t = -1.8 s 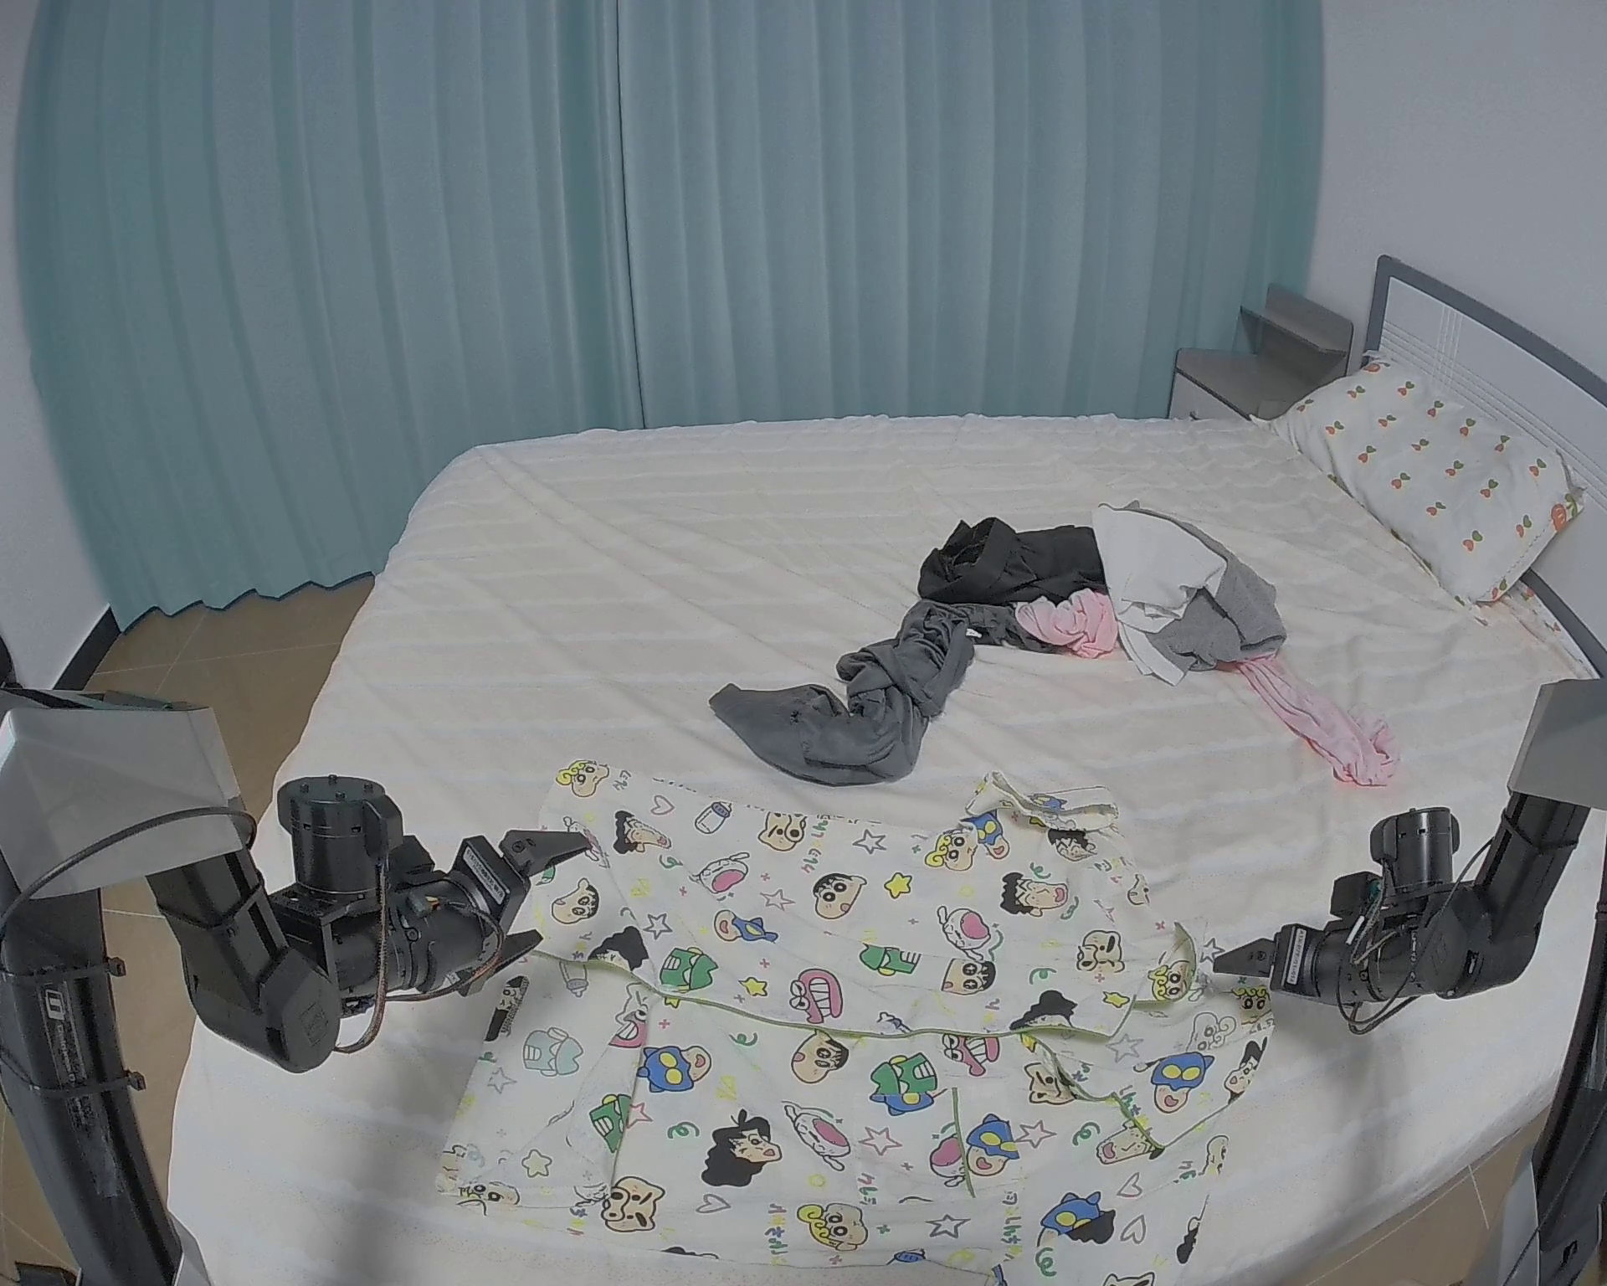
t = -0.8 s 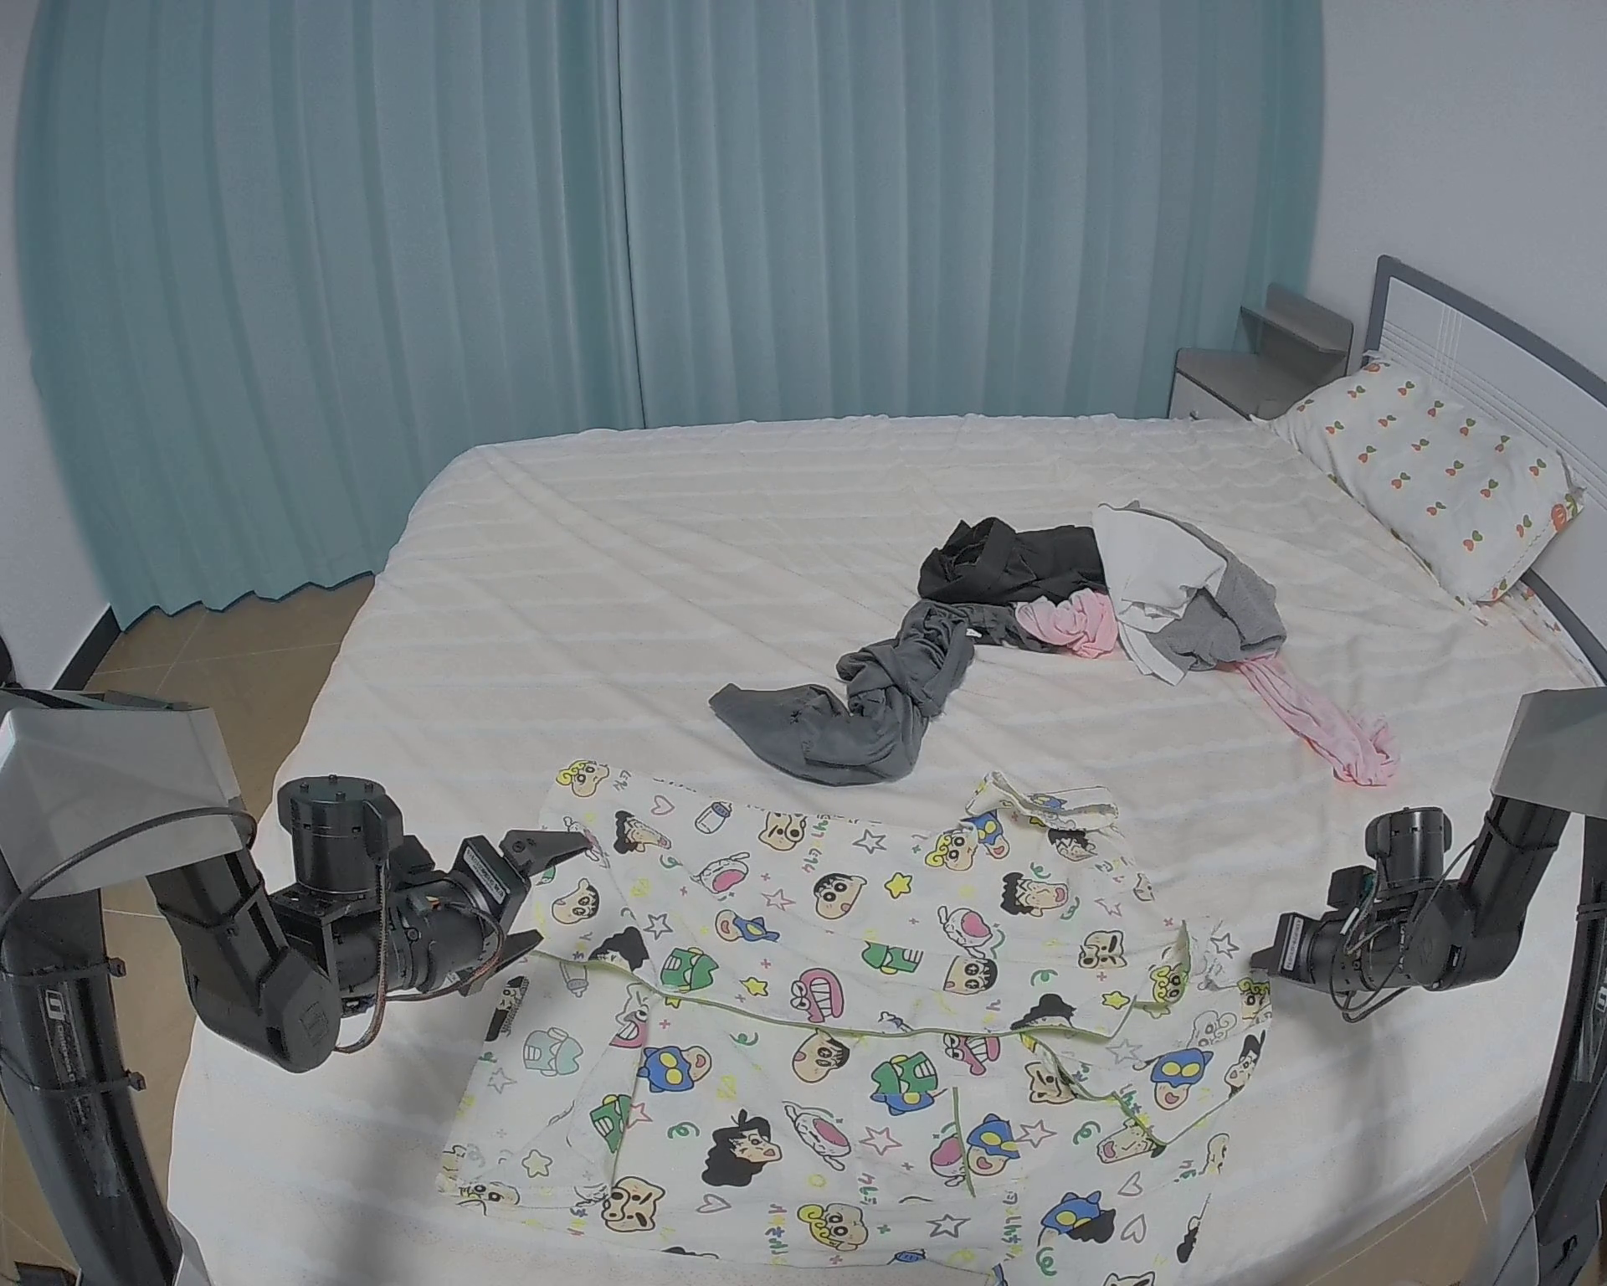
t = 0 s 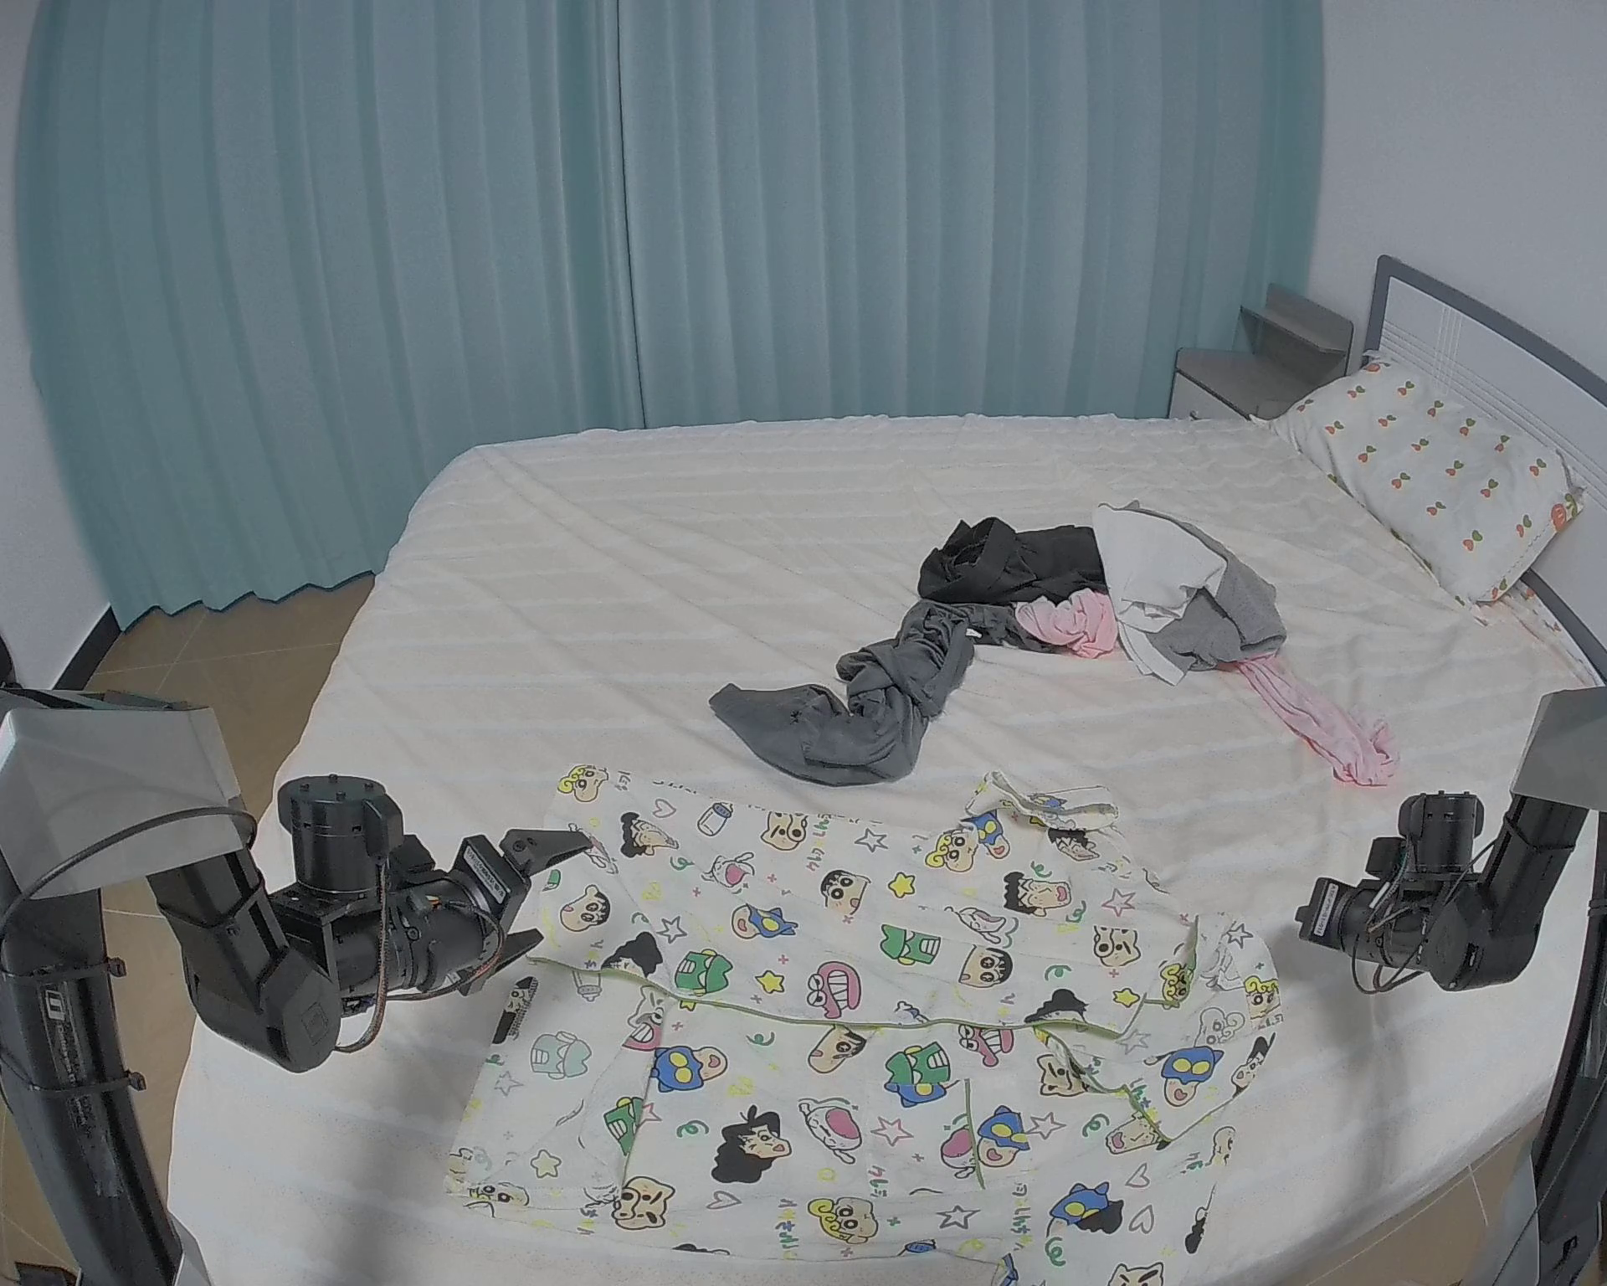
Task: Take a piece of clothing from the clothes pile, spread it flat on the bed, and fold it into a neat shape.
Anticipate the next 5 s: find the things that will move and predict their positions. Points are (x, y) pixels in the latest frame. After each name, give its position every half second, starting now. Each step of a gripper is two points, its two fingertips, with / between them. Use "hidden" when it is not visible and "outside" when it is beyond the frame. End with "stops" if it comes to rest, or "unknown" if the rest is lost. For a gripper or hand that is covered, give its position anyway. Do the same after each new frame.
robot's right gripper: (1301, 912)/(1304, 913) (1235, 855)/(1238, 856) (1096, 811)/(1099, 812) (1036, 838)/(1040, 840) (1044, 798)/(1047, 800) (1061, 740)/(1063, 743) (1054, 794)/(1058, 796) (1039, 794)/(1042, 796) (1078, 724)/(1081, 727) (1098, 746)/(1119, 763) (1103, 832)/(1175, 889)

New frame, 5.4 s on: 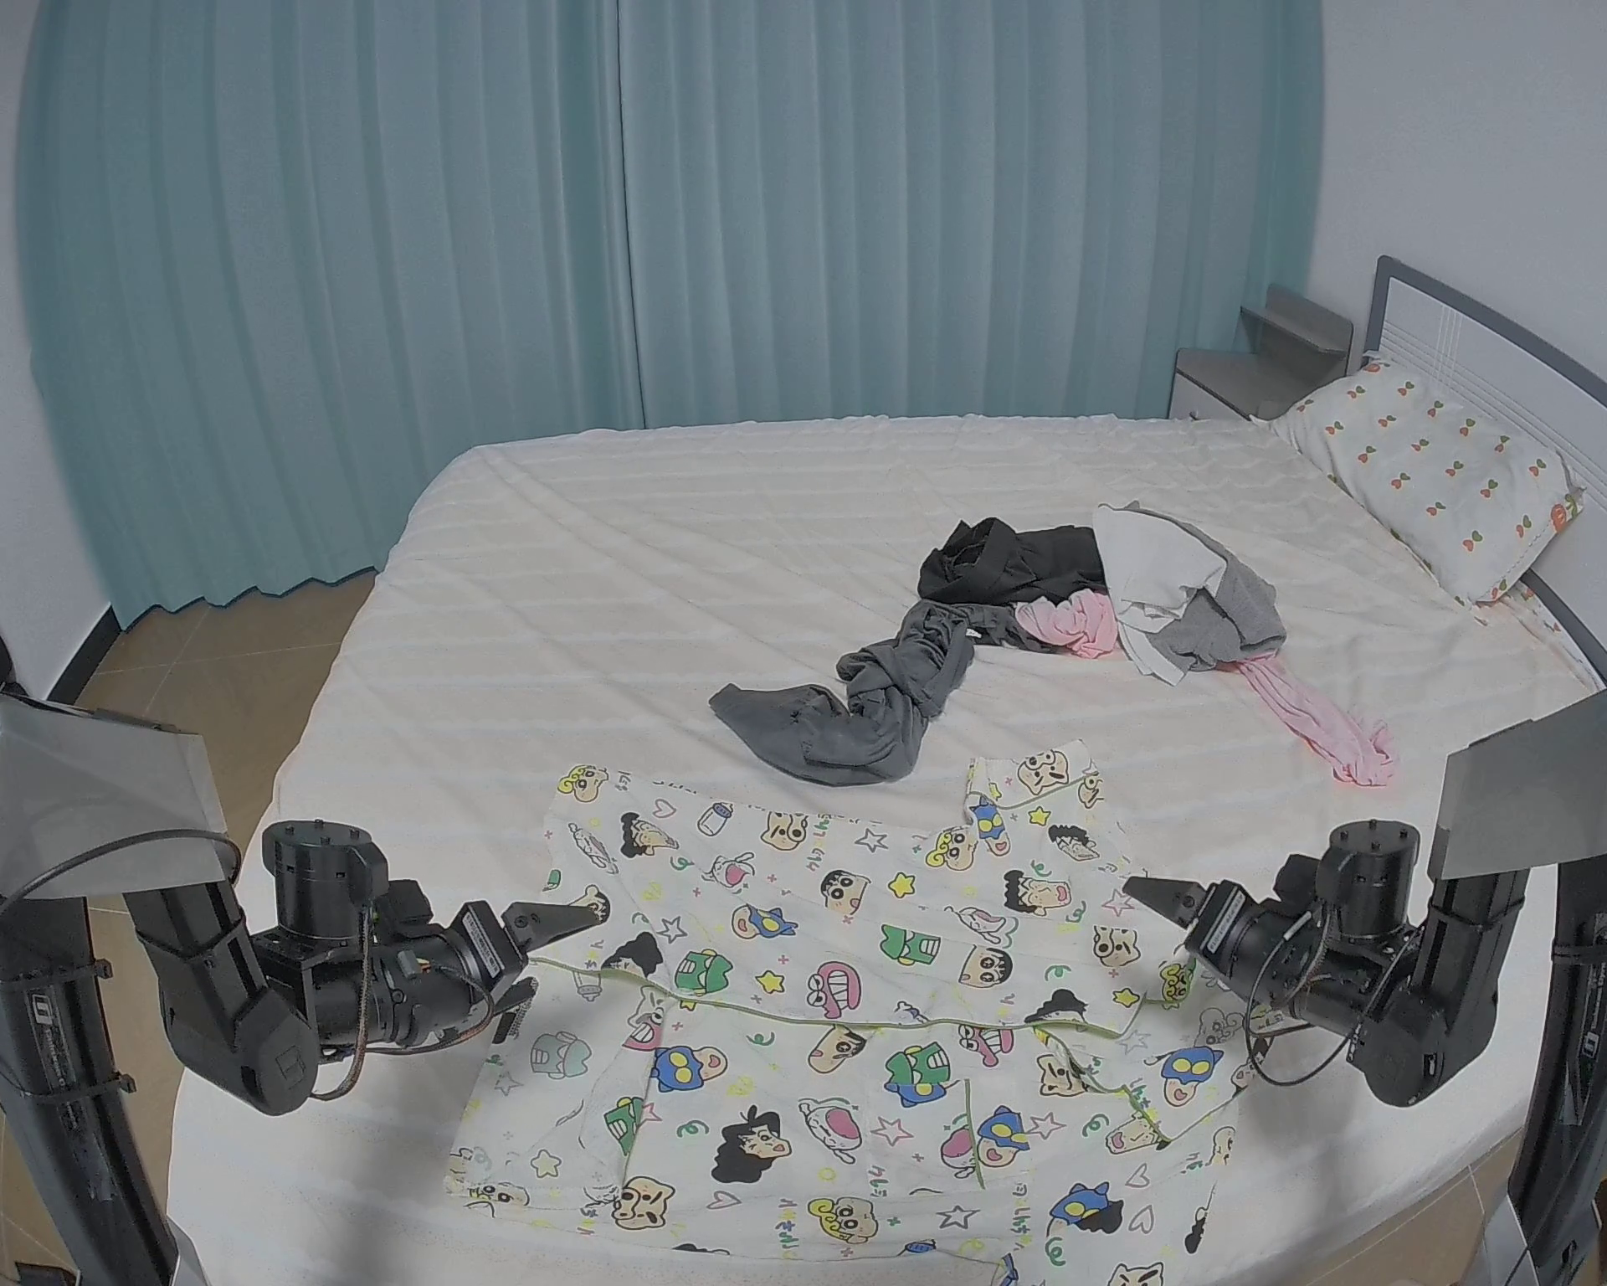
cartoon print pajama shirt: (876, 1022) (873, 985) (869, 926) (869, 920) stops
robot's left gripper: (531, 992)/(593, 925) (530, 1000)/(599, 937) (565, 1032)/(636, 954) (565, 1026)/(633, 938) (594, 1018)/(669, 935) (596, 1035)/(678, 958) (613, 1016)/(695, 938) (641, 984)/(651, 975) (611, 935)/(614, 932) (560, 870)/(564, 867) (528, 870)/(531, 867)
robot's right gripper: (1131, 896)/(1188, 949) (1134, 930)/(1191, 984) (1133, 930)/(1190, 984) (1134, 928)/(1191, 981) (1136, 919)/(1192, 974) (1141, 911)/(1196, 966) (1146, 904)/(1200, 960) stops

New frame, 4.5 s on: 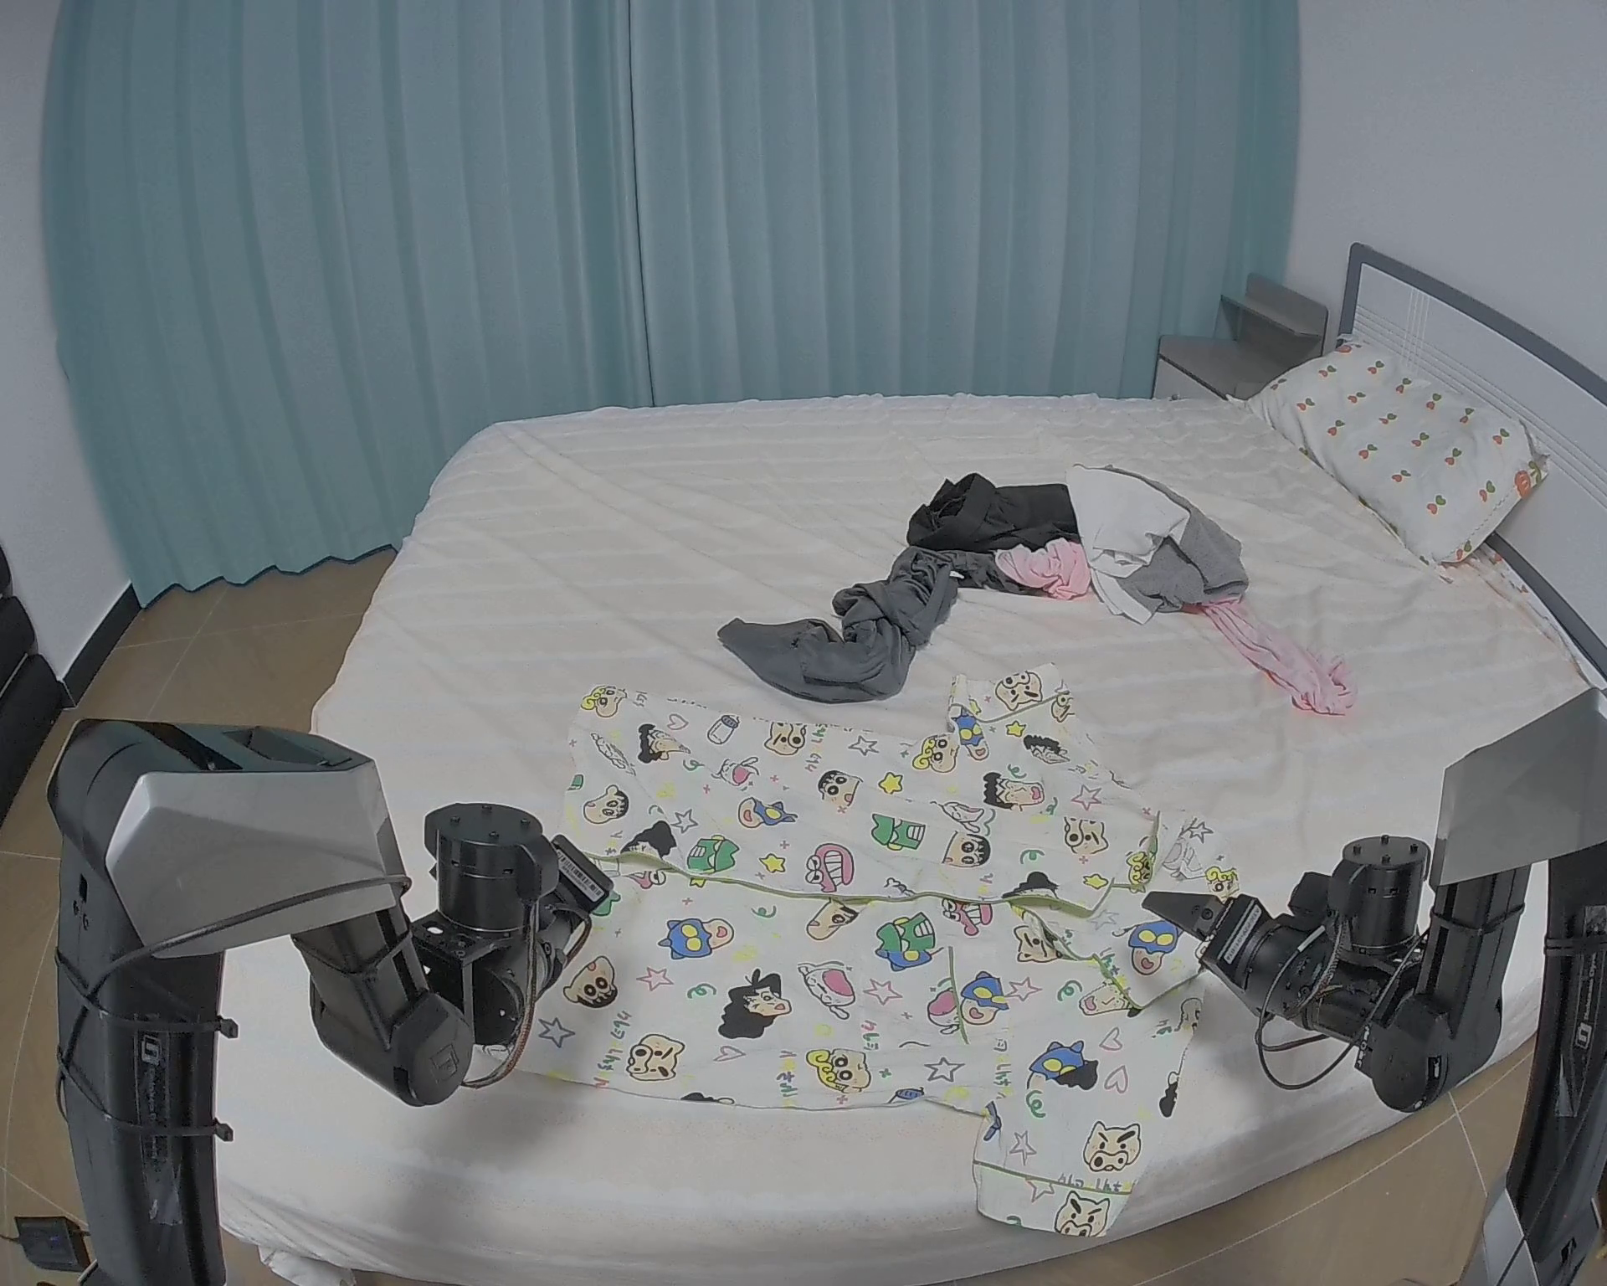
cartoon print pajama shirt: (861, 914) (859, 914) (859, 914) (859, 914) (859, 914) (860, 883) (861, 850) stops
robot's left gripper: (560, 870)/(564, 867) (528, 870)/(531, 867) (502, 856)/(505, 852) (452, 889)/(514, 816) (465, 964)/(523, 887) (466, 965)/(525, 888) stops
robot's right gripper: (1150, 899)/(1204, 956) (1150, 901)/(1204, 957) (1150, 901)/(1204, 957) (1154, 903)/(1208, 959) (1145, 947)/(1206, 993) (1120, 1027)/(1194, 1049) (1075, 1062)/(1157, 1073) (1079, 1049)/(1166, 1048) (1085, 1033)/(1169, 1034) (1070, 1018)/(1148, 1025) (1113, 1017)/(1116, 1017)

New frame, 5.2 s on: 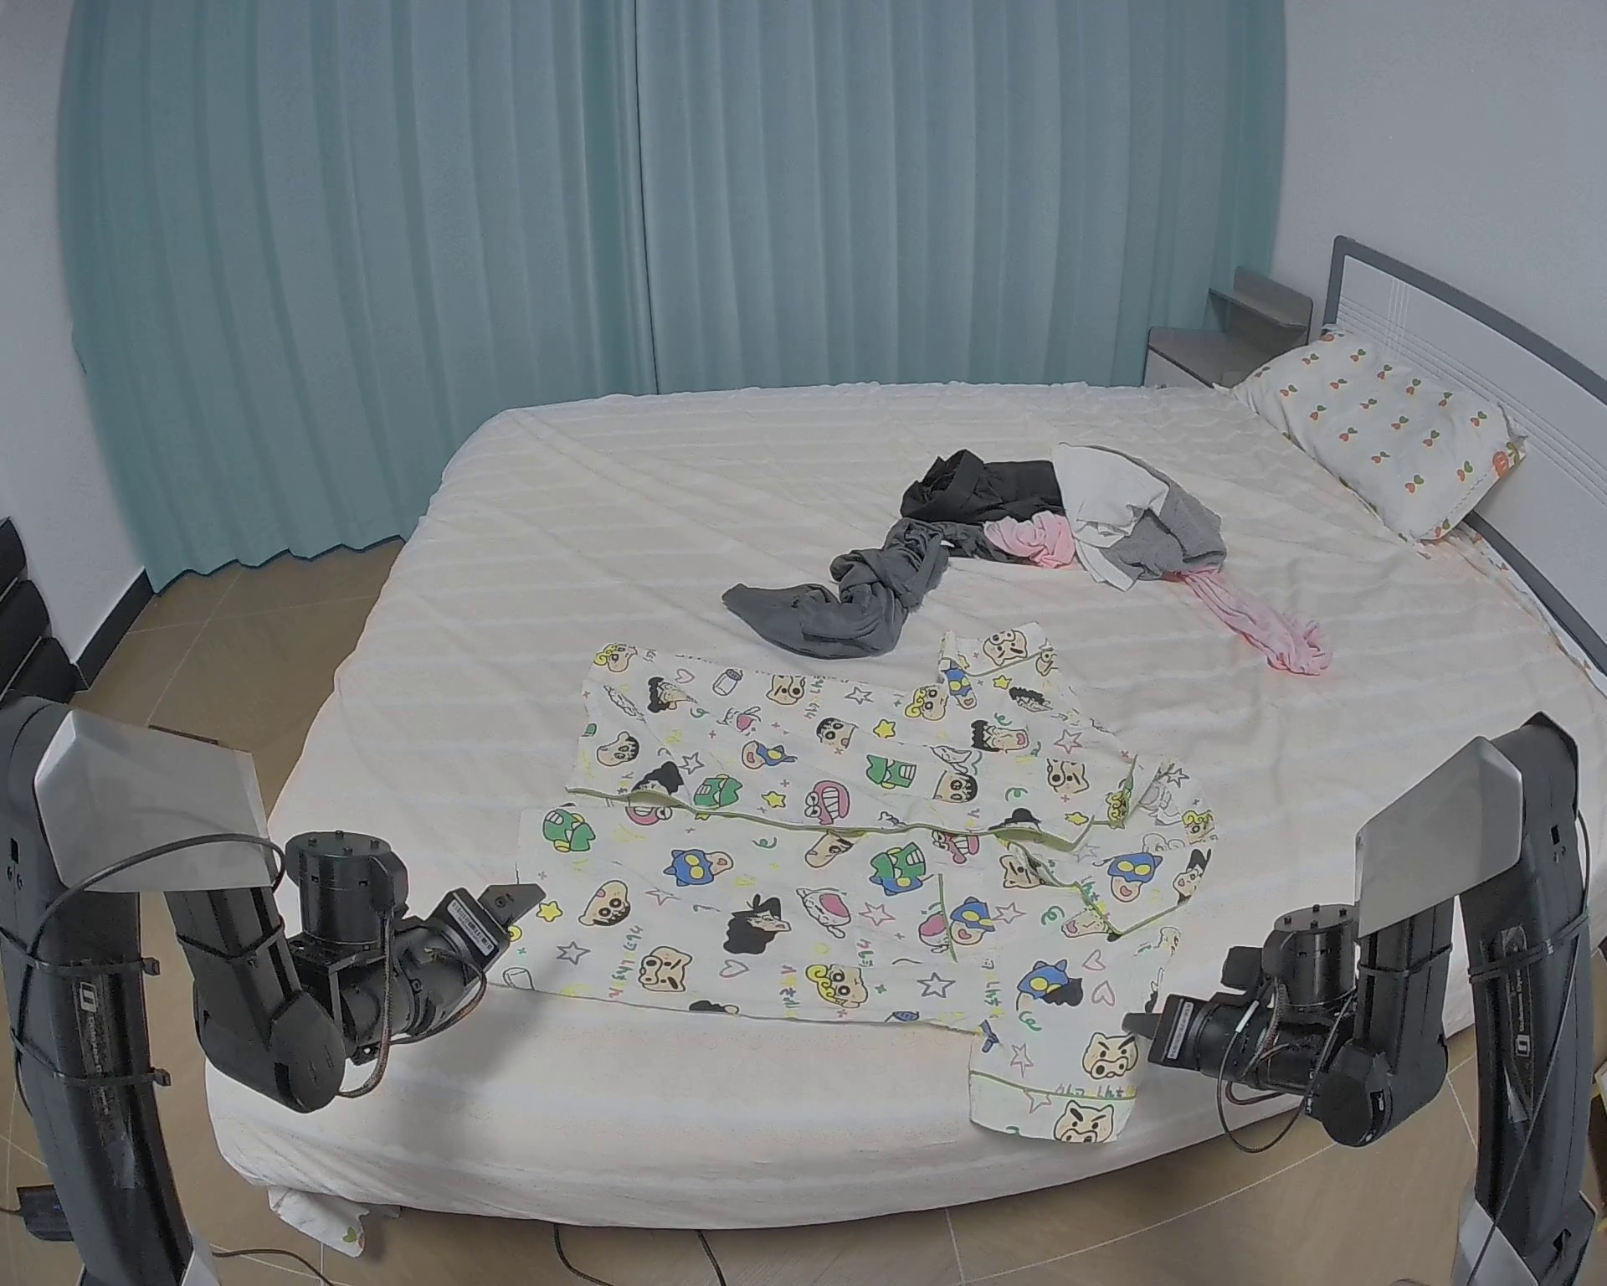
robot's left gripper: (473, 972)/(538, 903) (473, 995)/(548, 937) (505, 984)/(593, 943) (547, 974)/(559, 970) (533, 1001)/(537, 1000) (521, 1021)/(525, 1019) (507, 995)/(591, 964) (520, 990)/(616, 974) (569, 994)/(574, 993) (541, 1036)/(546, 1036) (524, 1073)/(529, 1073)
robot's right gripper: (1133, 1016)/(1136, 1016) (1166, 1020)/(1169, 1021) (1165, 1025)/(1168, 1026) (1165, 1028)/(1168, 1028) (1173, 1035)/(1176, 1035) (1191, 1038)/(1194, 1038) (1189, 1045)/(1192, 1045) (1189, 1048)/(1192, 1048) (1190, 1051)/(1193, 1051) (1196, 1059)/(1199, 1059) (1160, 1056)/(1215, 1053)

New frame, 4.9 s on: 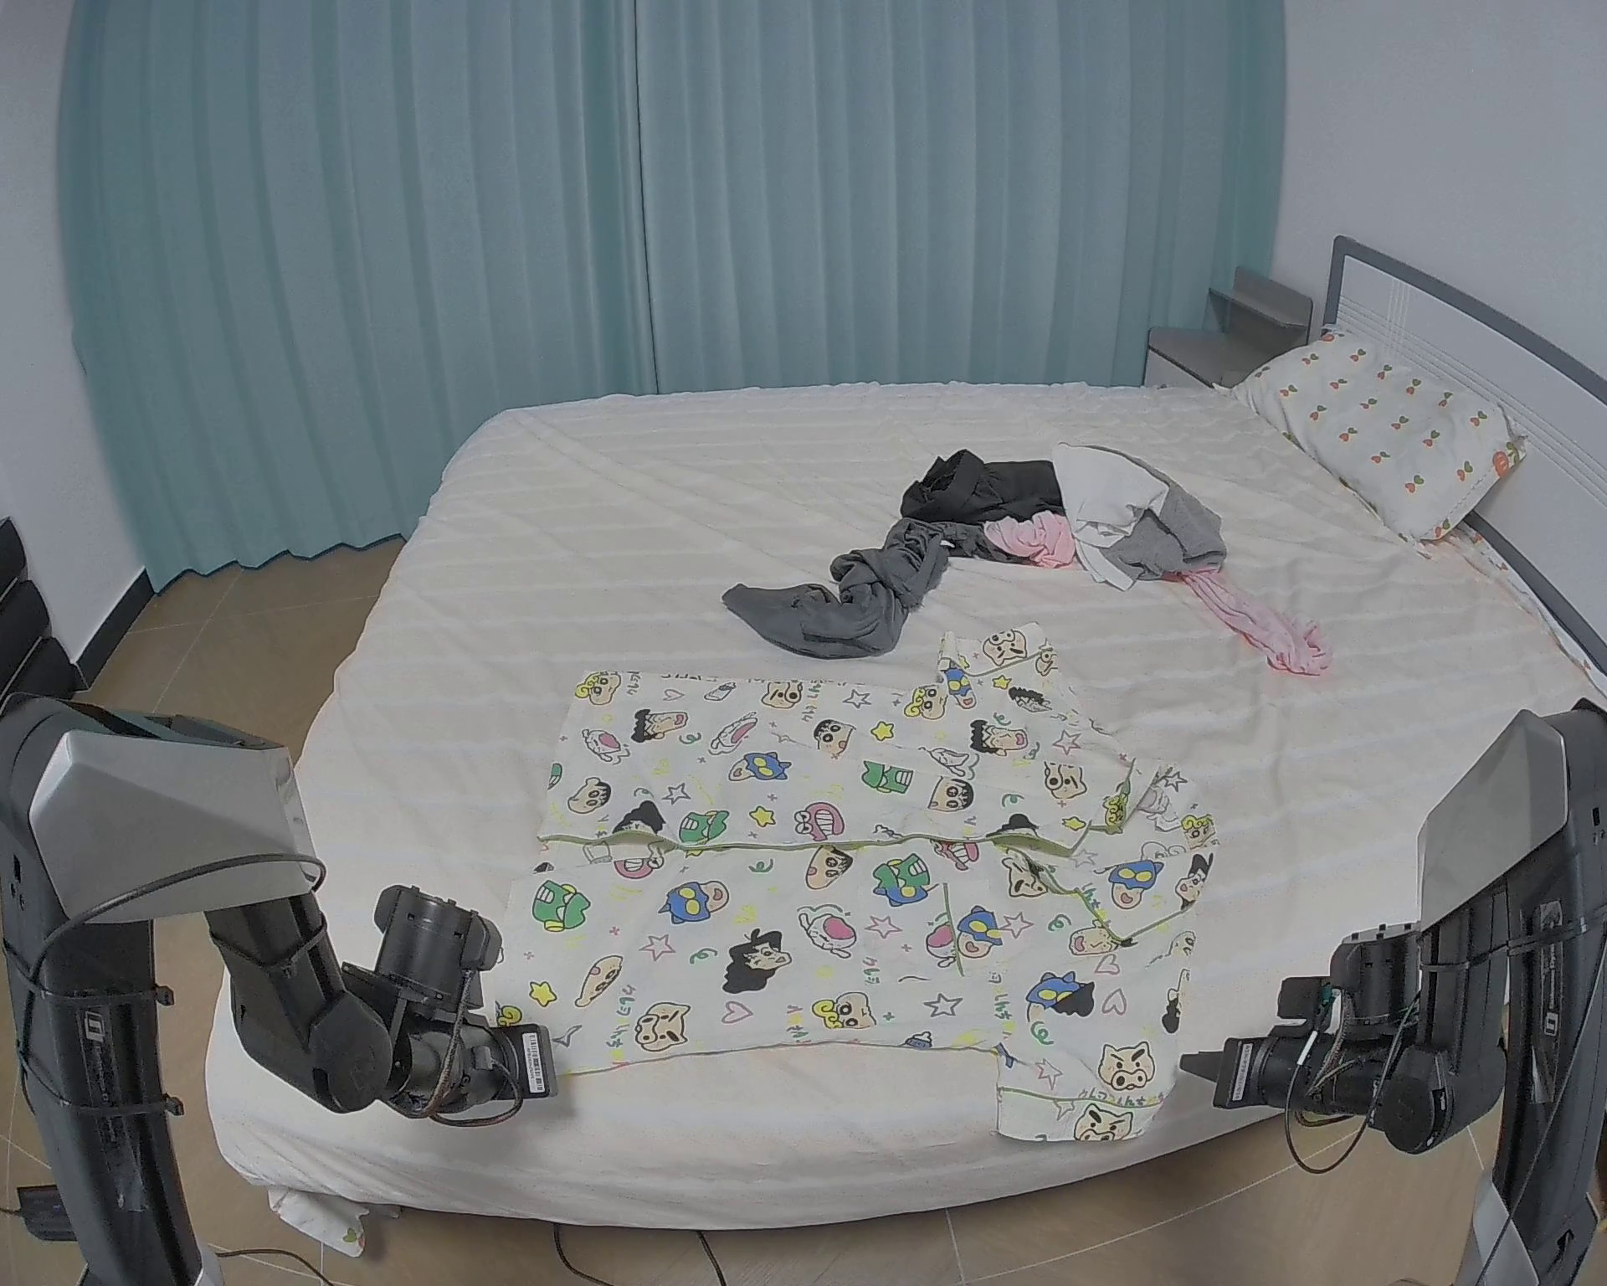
robot's left gripper: (523, 1072)/(529, 1072) (534, 1065)/(539, 1064) (534, 1067)/(539, 1066) (524, 1084)/(529, 1084) (512, 1116)/(517, 1116) (512, 1120)/(517, 1120) (515, 1117)/(520, 1117) (493, 1087)/(498, 1087) (489, 1039)/(503, 1037) (466, 1041)/(566, 1036) (512, 1050)/(593, 1051)
robot's right gripper: (1180, 1059)/(1204, 1057) (1111, 1034)/(1188, 1029) (1080, 1013)/(1135, 1011) (1126, 1035)/(1129, 1034) (1143, 1046)/(1146, 1046) (1108, 1039)/(1154, 1035) (1095, 1046)/(1120, 1042) (1121, 1059)/(1124, 1058) stops

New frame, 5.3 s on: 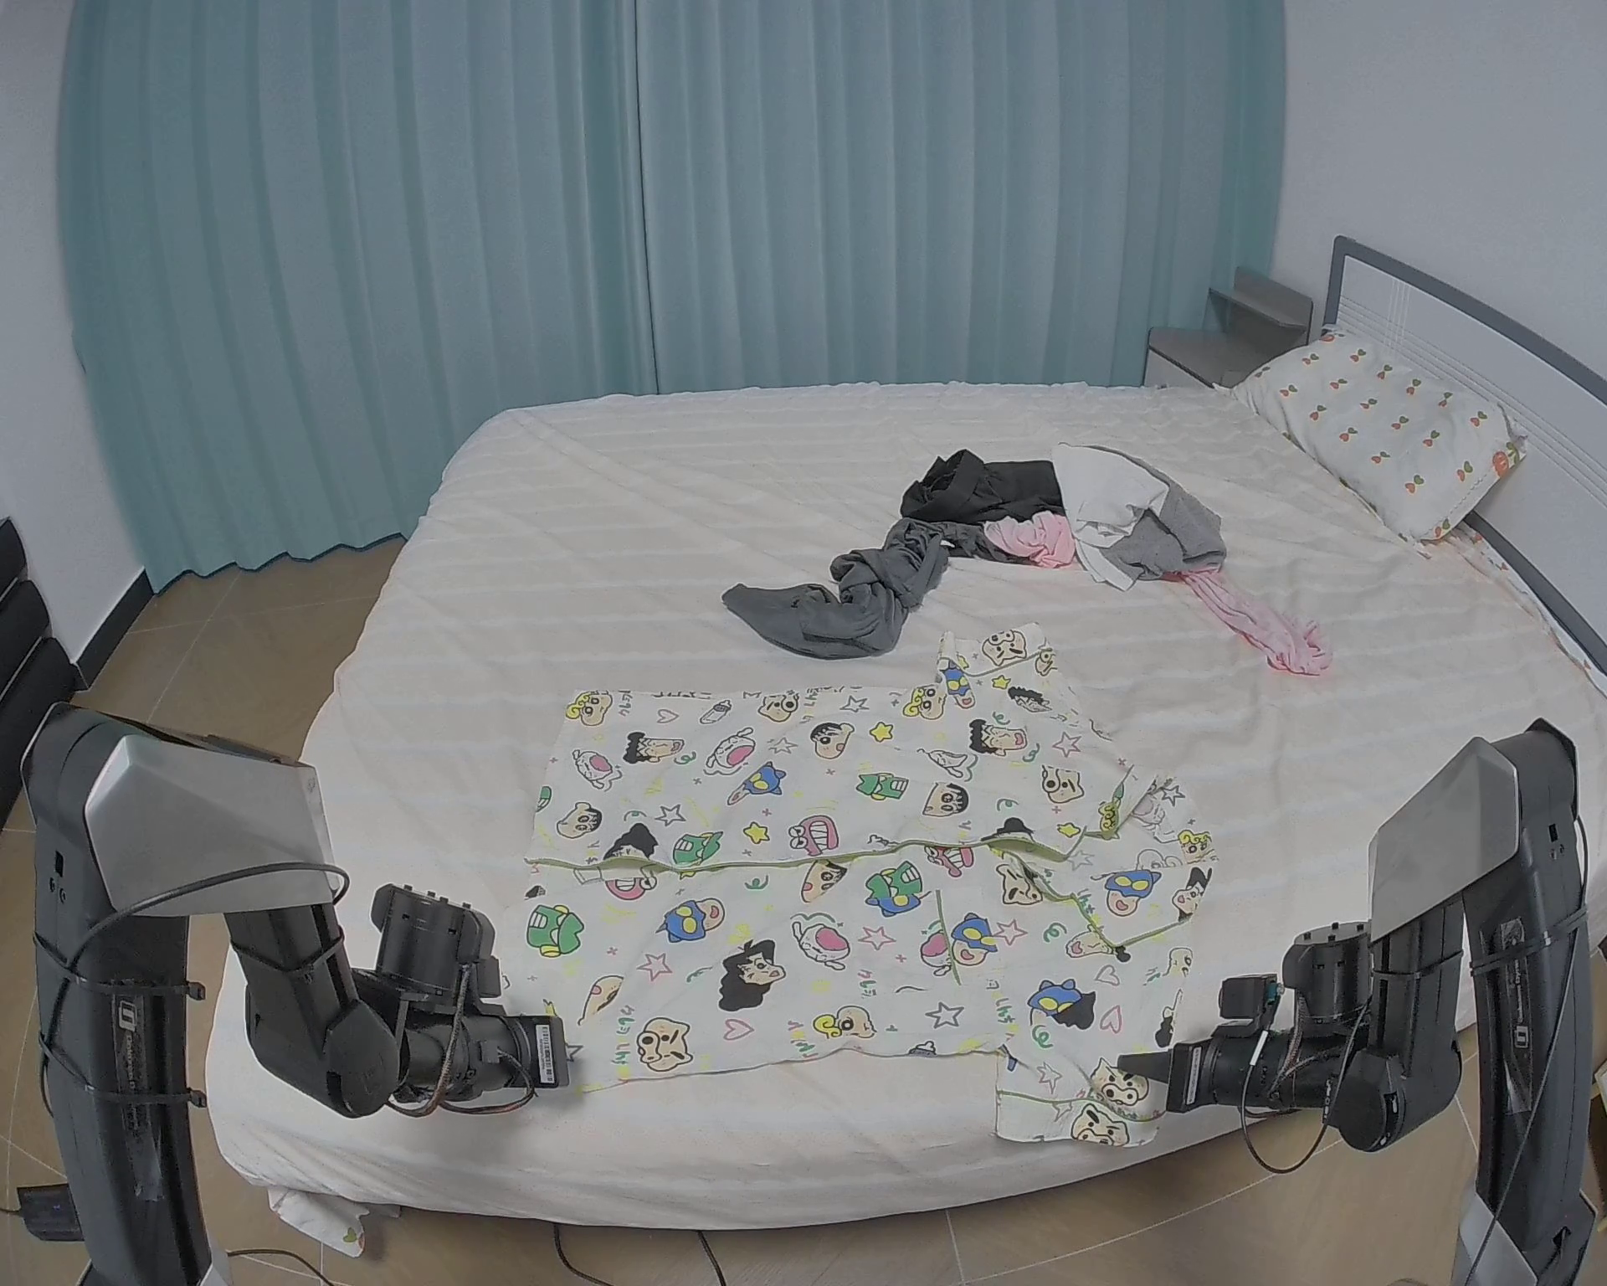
cartoon print pajama shirt: (846, 889) (848, 885) (859, 874) (861, 863) (862, 861) (863, 861) (864, 861) (862, 838) stops
robot's left gripper: (551, 1049)/(556, 1049) (550, 989)/(555, 988) (532, 925)/(536, 923) (521, 898)/(525, 896) (522, 878)/(526, 875) (526, 879)/(530, 877) (523, 872)/(527, 870) (503, 855)/(508, 853) (494, 854)/(498, 852) (481, 863)/(486, 860) (462, 903)/(467, 901)
robot's right gripper: (1123, 1059)/(1127, 1059) (1128, 1044)/(1132, 1043) (1135, 1005)/(1138, 1005) (1154, 955)/(1158, 955) (1149, 953)/(1153, 953) (1077, 1000)/(1143, 993) (1092, 995)/(1094, 994) (1121, 930)/(1122, 930) (1148, 907)/(1150, 908) (1173, 906)/(1174, 907) (1189, 947)/(1190, 947)

